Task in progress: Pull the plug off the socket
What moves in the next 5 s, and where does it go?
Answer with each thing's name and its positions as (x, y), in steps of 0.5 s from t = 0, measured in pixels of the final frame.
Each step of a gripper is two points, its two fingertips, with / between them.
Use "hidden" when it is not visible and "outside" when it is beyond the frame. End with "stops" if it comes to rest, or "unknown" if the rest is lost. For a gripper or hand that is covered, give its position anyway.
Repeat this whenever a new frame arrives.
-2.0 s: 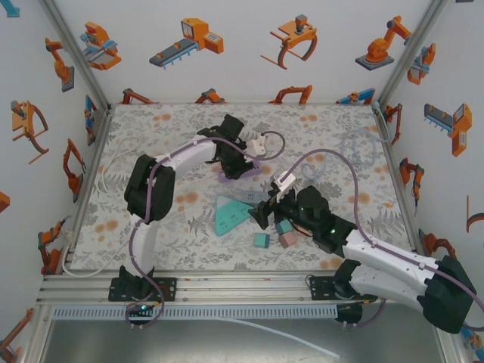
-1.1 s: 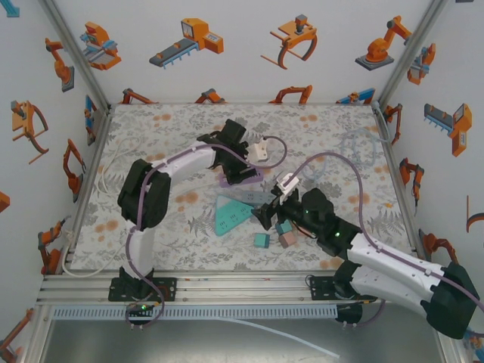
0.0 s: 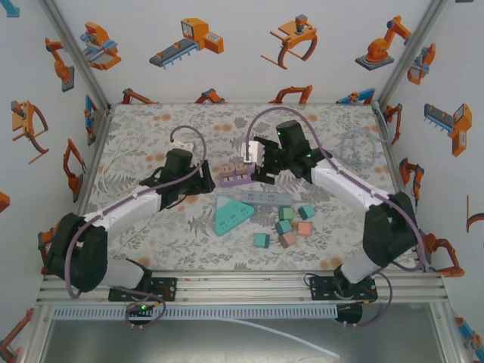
pink cube plug: (241, 169) (241, 169) (242, 169) (242, 167) (243, 165) (244, 162) (253, 165) (265, 192) (265, 213) (263, 218) (264, 218)
robot's left gripper: (197, 175)/(212, 174) (203, 172)/(218, 170) (207, 173)/(220, 170) (210, 170)/(222, 168) (210, 170)/(222, 168) (209, 169)/(222, 167) (218, 159)/(232, 161) (235, 192)/(250, 217) (231, 206)/(245, 234) (212, 198)/(231, 223) (209, 198)/(230, 221)
robot's right gripper: (247, 173)/(249, 153) (236, 173)/(234, 159) (234, 173)/(233, 164) (234, 172)/(233, 164) (232, 169)/(231, 161) (234, 159)/(235, 151) (255, 151)/(261, 148) (270, 184)/(276, 185) (264, 203)/(271, 204) stops

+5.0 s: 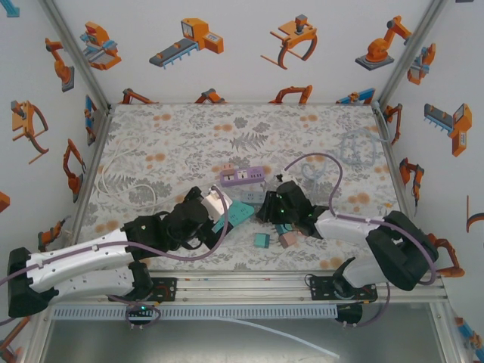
robot's left gripper: (209, 198)/(230, 221) (210, 198)/(231, 221) (196, 185)/(222, 198) (180, 174)/(204, 168) (187, 168)/(205, 161) (196, 167)/(210, 161) (205, 171)/(216, 167) stops
robot's right gripper: (261, 203)/(270, 204) (264, 199)/(276, 200) (264, 186)/(276, 180) (238, 183)/(246, 162) (225, 169)/(226, 150) (223, 175)/(223, 162) (223, 174)/(223, 166) (223, 173)/(223, 166) (222, 171)/(222, 164) (222, 170)/(223, 163) (221, 162)/(222, 154)

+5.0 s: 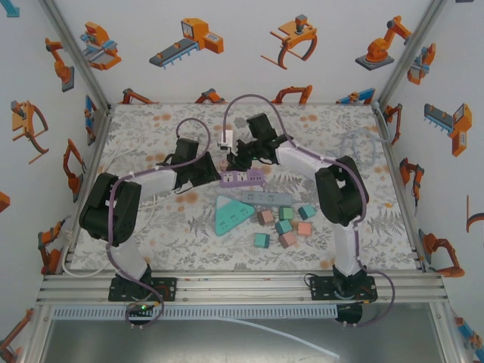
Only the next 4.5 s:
pink cube plug: (229, 165) (242, 175) (256, 184) (258, 208) (253, 228) stops
robot's left gripper: (208, 172)/(218, 168) (209, 170)/(221, 167) (222, 175)/(233, 179) (216, 208)/(232, 224) (203, 217)/(224, 230) (198, 214)/(221, 226) (194, 211)/(217, 221) (145, 198)/(176, 198) (115, 199)/(144, 190) (122, 186)/(148, 178)
robot's right gripper: (221, 164)/(222, 157) (227, 154)/(230, 146) (255, 156)/(261, 154) (264, 197)/(269, 197) (252, 218)/(259, 217) (248, 219)/(256, 218) (257, 216)/(267, 214) (298, 180)/(325, 179) (336, 183)/(363, 189) (332, 174)/(358, 179)

